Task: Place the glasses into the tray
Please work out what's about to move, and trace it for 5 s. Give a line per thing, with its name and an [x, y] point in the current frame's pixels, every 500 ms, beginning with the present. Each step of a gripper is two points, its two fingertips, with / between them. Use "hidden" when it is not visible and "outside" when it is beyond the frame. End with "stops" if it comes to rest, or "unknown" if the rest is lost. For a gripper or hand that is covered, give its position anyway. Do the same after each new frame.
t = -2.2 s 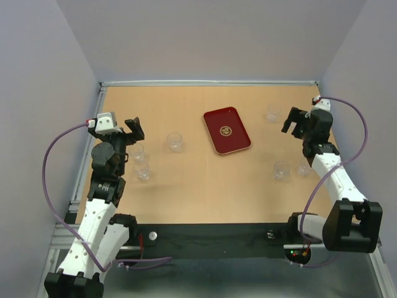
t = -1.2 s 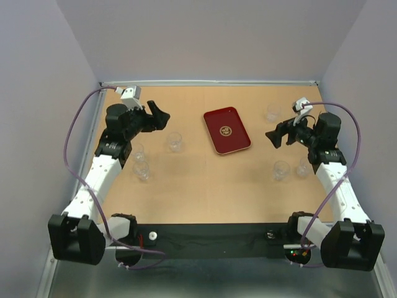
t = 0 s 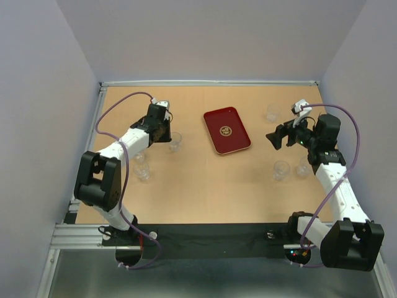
clear drinking glass: [175, 142] [182, 133] [192, 124] [205, 116] [211, 110] stops
robot's left gripper: [164, 138]/[169, 138] [169, 137]/[169, 137] [186, 120]/[186, 120] [200, 112]/[200, 112] [206, 107]/[206, 107] [204, 107]/[207, 107] [200, 105]/[211, 106] [168, 90]/[188, 91] [137, 123]/[160, 125] [131, 128]/[155, 129] [131, 128]/[155, 129]
robot's right gripper: [266, 134]/[283, 123] [267, 134]/[284, 123] [267, 134]/[284, 124] [267, 134]/[285, 124] [267, 134]/[285, 124] [268, 134]/[285, 124] [269, 135]/[286, 124] [269, 139]/[285, 127] [267, 148]/[281, 134] [271, 149]/[285, 136] [274, 150]/[287, 138]

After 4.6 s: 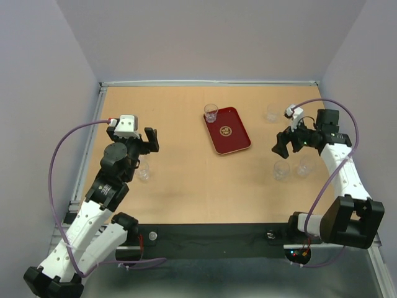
clear drinking glass: [281, 170] [281, 170] [281, 170] [281, 170] [271, 157] [253, 136] [231, 114] [225, 109] stops
robot's right gripper: [272, 149]/[285, 136] [275, 152]/[287, 140] [280, 163]/[288, 156] [282, 167]/[287, 163] [282, 166]/[282, 166] [258, 130]/[258, 130] [237, 110]/[237, 110] [232, 107]/[232, 107] [229, 109]/[230, 109] [227, 107]/[236, 106] [240, 128]/[254, 116]

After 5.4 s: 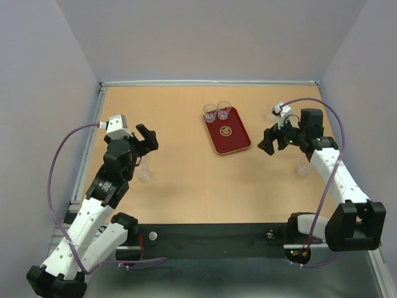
clear drinking glass: [138, 153] [138, 153] [138, 153] [139, 151] [147, 146] [173, 137] [198, 127] [213, 122] stops
robot's left gripper: [132, 137]/[153, 131] [122, 152]/[136, 139] [122, 157]/[131, 147] [128, 154]/[132, 150] [132, 151]/[133, 150] [167, 128]/[168, 128] [200, 118]/[200, 118] [206, 121]/[206, 121] [205, 121]/[206, 121] [203, 118]/[210, 117] [196, 110]/[209, 109]

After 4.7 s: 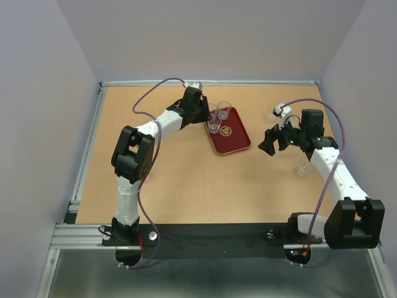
clear drinking glass: [296, 120] [296, 120] [296, 120] [296, 120] [296, 120] [296, 119] [287, 111] [251, 120] [238, 121] [230, 121] [230, 121]
robot's left gripper: [204, 119]/[212, 117] [183, 106]/[198, 106] [140, 122]/[161, 123] [130, 125]/[152, 124] [129, 124]/[152, 123] [129, 125]/[152, 124] stops
robot's right gripper: [258, 146]/[271, 134] [265, 144]/[278, 133] [282, 135]/[299, 130] [297, 115]/[312, 120] [301, 114]/[309, 118] [305, 119]/[305, 120] [294, 109]/[294, 109] [255, 116]/[256, 116] [236, 114]/[237, 114] [231, 117]/[235, 115] [234, 114]/[244, 107]

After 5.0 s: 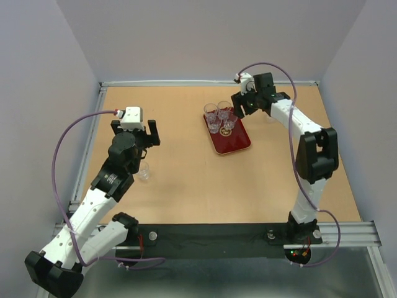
clear drinking glass: [142, 171] [142, 171] [142, 171] [142, 171] [142, 171] [144, 170] [158, 161] [187, 142] [209, 135] [217, 136] [218, 137]
robot's left gripper: [132, 124]/[155, 125] [142, 133]/[163, 131] [148, 157]/[164, 150] [142, 166]/[157, 158] [144, 165]/[154, 160] [147, 163]/[151, 161] [157, 159]/[157, 159] [193, 132]/[193, 132] [218, 135]/[218, 135] [223, 134]/[223, 134] [219, 134]/[224, 136]
robot's right gripper: [234, 114]/[244, 107] [253, 134]/[265, 122] [263, 139]/[275, 131] [263, 139]/[276, 130] [264, 138]/[277, 130] [267, 136]/[280, 128] stops

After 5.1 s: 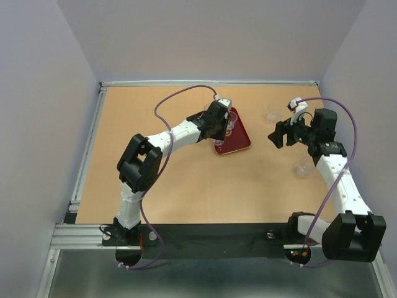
clear drinking glass: [305, 166] [305, 166] [305, 166] [305, 166] [305, 166] [305, 166] [305, 166] [294, 159] [270, 145] [247, 130] [241, 131]
robot's left gripper: [219, 134]/[224, 136] [216, 120]/[227, 123] [167, 124]/[188, 131] [142, 130]/[167, 135] [139, 130]/[164, 134] stops
robot's right gripper: [268, 136]/[282, 128] [270, 136]/[284, 127] [276, 140]/[292, 131] [294, 149]/[314, 144] [304, 156]/[325, 154] [315, 157]/[333, 157] [313, 160]/[324, 160] [311, 164]/[312, 164] [296, 152]/[296, 152] [249, 125]/[249, 125] [245, 125]/[245, 125]

